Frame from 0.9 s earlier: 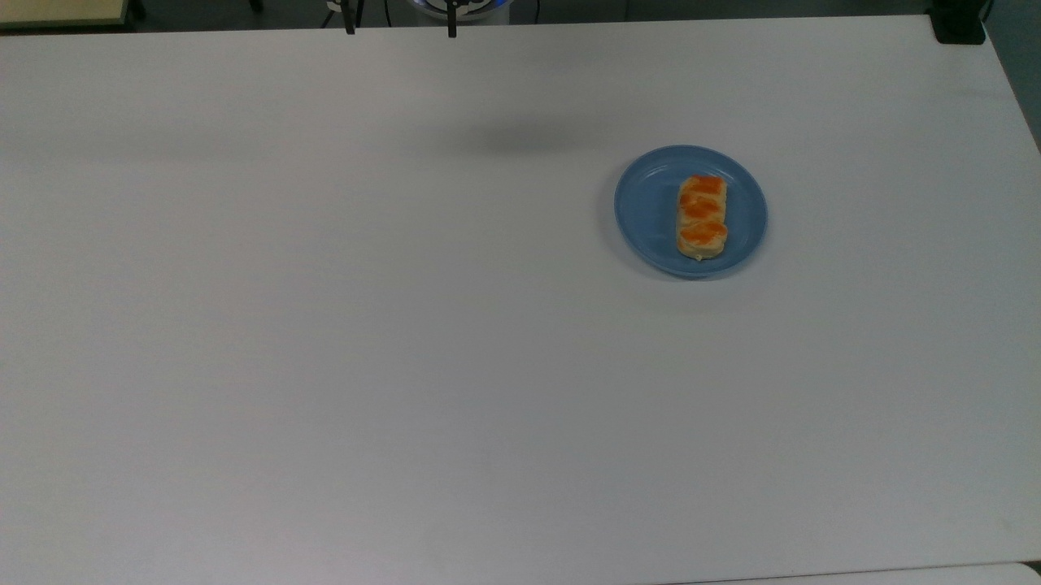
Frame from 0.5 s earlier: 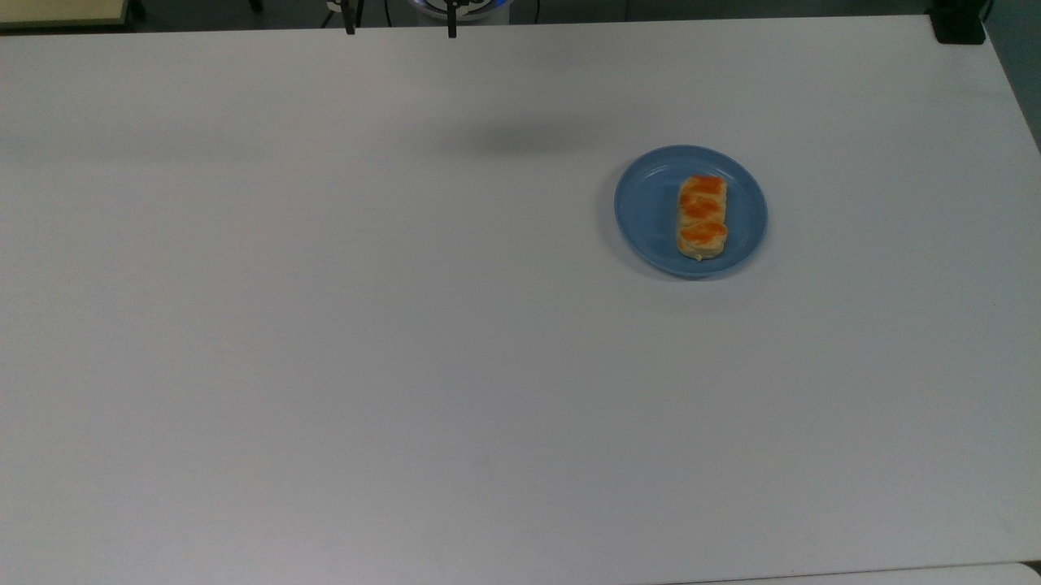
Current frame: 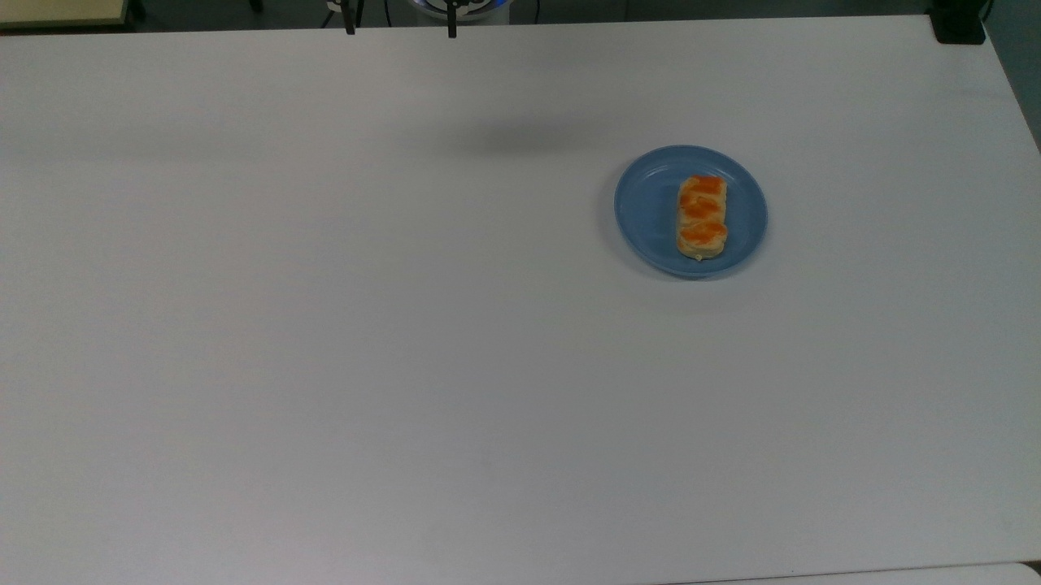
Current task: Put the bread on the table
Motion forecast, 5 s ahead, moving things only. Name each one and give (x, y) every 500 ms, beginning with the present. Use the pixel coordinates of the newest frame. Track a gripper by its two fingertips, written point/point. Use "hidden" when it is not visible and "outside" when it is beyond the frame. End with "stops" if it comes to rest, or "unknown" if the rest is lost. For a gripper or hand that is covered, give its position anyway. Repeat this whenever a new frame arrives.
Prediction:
golden bread roll: (703, 216) (703, 216) (703, 216) (703, 216) (703, 216) (703, 216) (704, 217) (706, 212) (687, 185) (553, 214) (413, 237)
gripper: (357, 29)/(448, 32) (423, 36)/(513, 39) (586, 57)/(672, 60) (683, 141)/(760, 144) (676, 195)/(746, 199) (678, 212)/(743, 218) (685, 219)/(728, 224) (695, 221)/(721, 224) (676, 178)/(705, 177) (531, 217)/(562, 217) (394, 229)/(425, 230)

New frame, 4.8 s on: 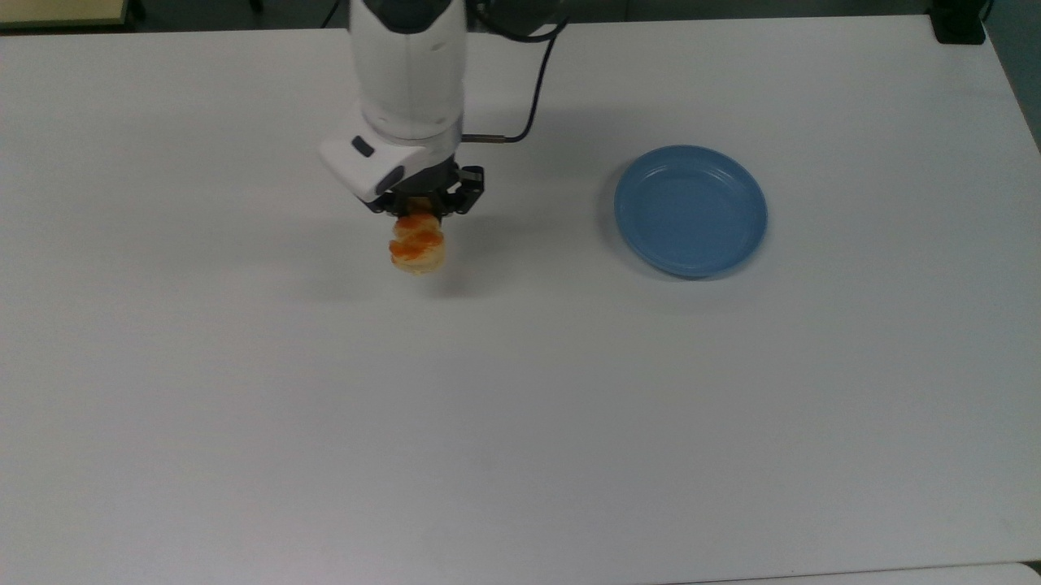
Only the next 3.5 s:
golden bread roll: (418, 228) (402, 260) (388, 287) stops
gripper: (407, 226)/(439, 227) (390, 267)/(420, 267) (364, 285)/(422, 286) (353, 282)/(427, 283) (338, 149)/(424, 155) (367, 32)/(459, 35) stops

